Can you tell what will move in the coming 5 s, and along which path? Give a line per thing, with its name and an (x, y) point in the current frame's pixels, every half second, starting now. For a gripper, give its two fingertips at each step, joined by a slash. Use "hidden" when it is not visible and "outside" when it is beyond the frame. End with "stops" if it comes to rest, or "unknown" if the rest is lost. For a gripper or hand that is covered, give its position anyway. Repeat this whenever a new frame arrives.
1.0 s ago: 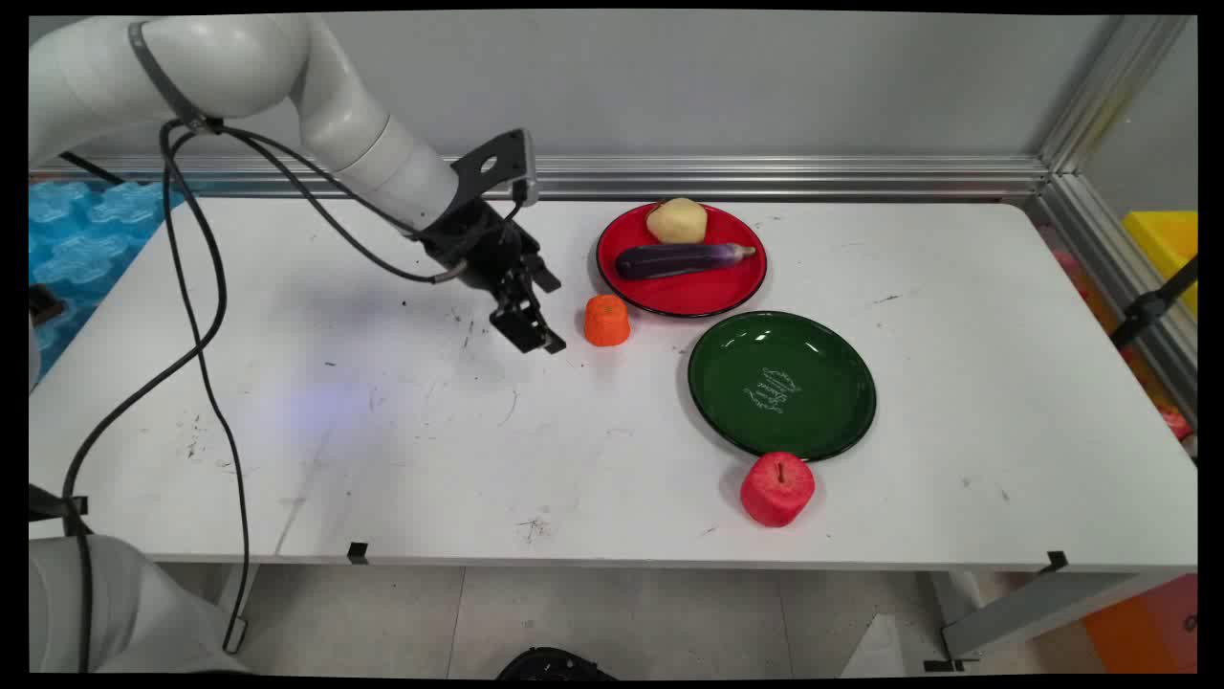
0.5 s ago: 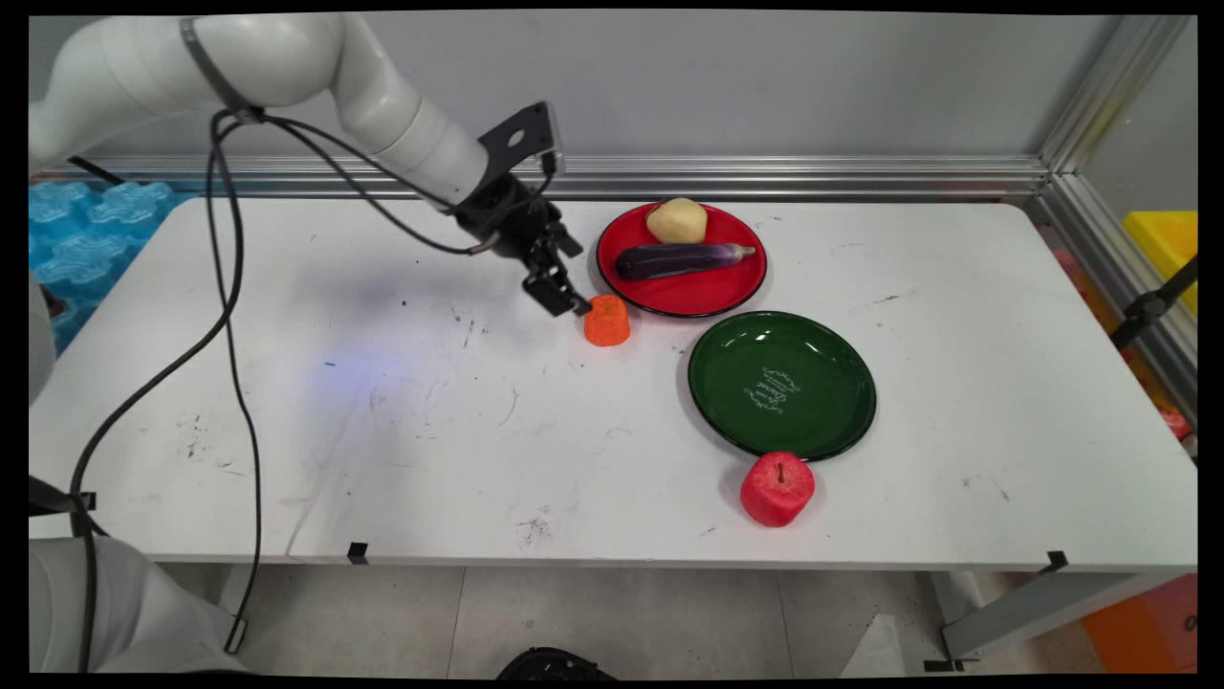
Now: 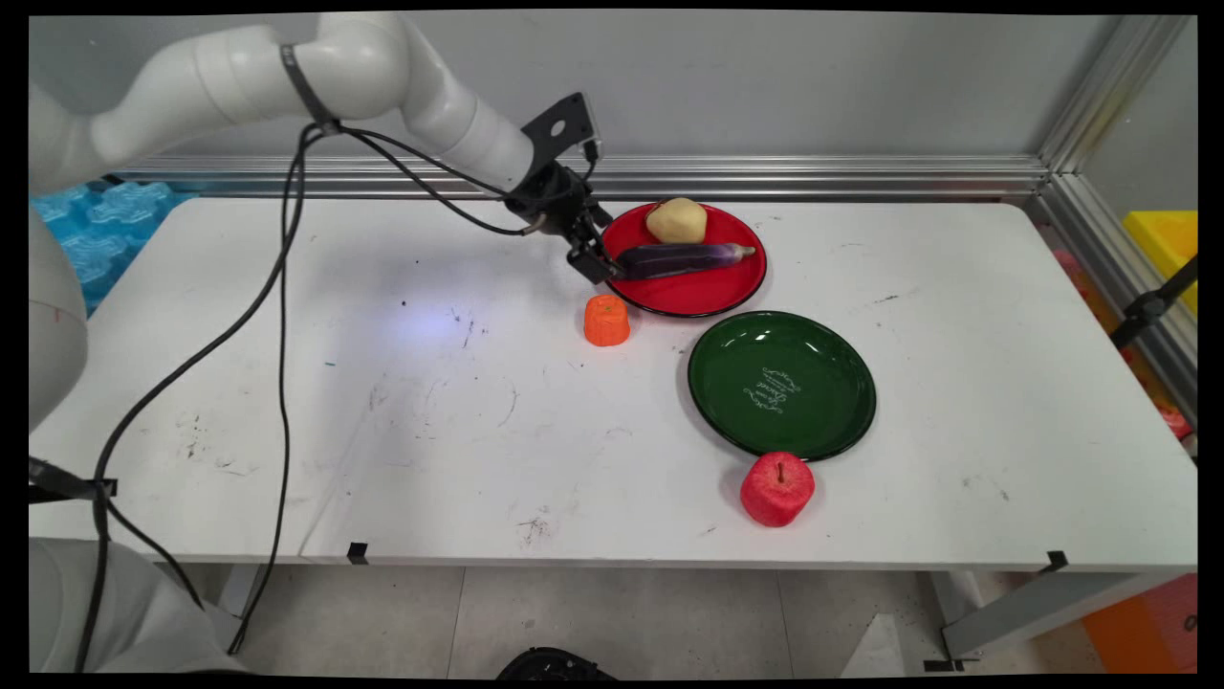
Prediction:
purple eggplant: (679, 258) (679, 258) (679, 258) (687, 262) (706, 245) (700, 258) (683, 284) (664, 309) (644, 329) (627, 344) (613, 353)
robot gripper: (616, 276)/(608, 220) (632, 272)/(626, 217) (643, 270)/(637, 233) (652, 271)/(647, 245) (667, 256)/(663, 234) (657, 267)/(654, 246) (637, 290)/(635, 269) (615, 311)/(614, 290) (592, 332)/(595, 310) (577, 346)/(582, 323) (563, 355)/(570, 332)

